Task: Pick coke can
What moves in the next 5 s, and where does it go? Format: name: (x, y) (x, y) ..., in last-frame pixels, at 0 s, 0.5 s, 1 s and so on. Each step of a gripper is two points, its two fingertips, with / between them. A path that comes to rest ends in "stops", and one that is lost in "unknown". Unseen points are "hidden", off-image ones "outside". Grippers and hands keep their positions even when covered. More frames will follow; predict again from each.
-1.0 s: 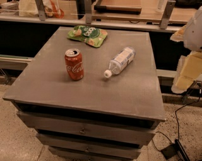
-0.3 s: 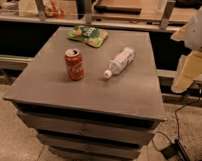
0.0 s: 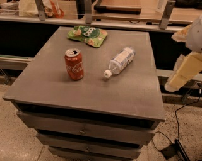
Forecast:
robot gripper: (168, 88)/(173, 37) (149, 85)/(159, 45) (133, 84)/(144, 46) (129, 83)/(142, 45) (119, 79)/(137, 43) (106, 75)/(125, 43) (92, 71)/(113, 42) (80, 69)/(101, 41) (71, 69)/(89, 41) (66, 72)/(82, 43) (60, 73)/(74, 47)

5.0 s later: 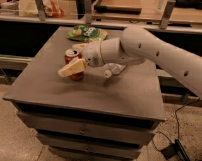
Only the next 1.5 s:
red coke can: (74, 64) (73, 64) (77, 54) (81, 45)
robot gripper: (60, 73)/(74, 47) (59, 66)/(68, 48) (64, 52)/(71, 39) (69, 41)/(75, 29)

